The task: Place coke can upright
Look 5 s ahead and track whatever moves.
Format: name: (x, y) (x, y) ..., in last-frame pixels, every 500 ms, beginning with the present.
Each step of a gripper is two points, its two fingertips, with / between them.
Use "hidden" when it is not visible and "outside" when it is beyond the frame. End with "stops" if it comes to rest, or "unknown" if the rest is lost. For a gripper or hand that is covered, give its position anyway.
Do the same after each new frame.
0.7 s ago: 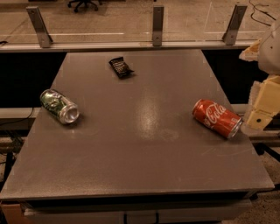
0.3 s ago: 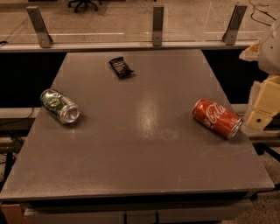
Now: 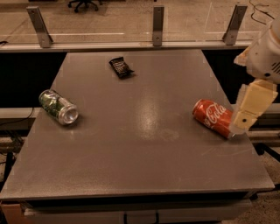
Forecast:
red Coca-Cola can: (217, 119) (217, 119) (217, 119) (217, 119) (220, 116) (219, 111) (212, 99) (201, 85) (192, 80) (187, 79) (186, 83)
robot gripper: (234, 130)/(236, 62) (212, 128)/(226, 73) (203, 128)/(222, 80) (200, 129)/(220, 85) (201, 124)/(214, 101) (201, 116)/(212, 96) (196, 102)/(205, 83) (188, 87)/(195, 68) (182, 80)/(189, 61) (179, 79)/(187, 60) (180, 83)/(186, 63)

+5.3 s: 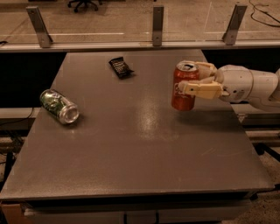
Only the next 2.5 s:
red Coca-Cola can: (185, 86) (185, 94) (186, 102) (190, 105) stops
robot gripper: (181, 86)/(185, 65) (182, 98)/(182, 72) (184, 111)/(179, 80) (196, 129)/(180, 71) (208, 122)/(190, 59) (219, 113)/(197, 51)

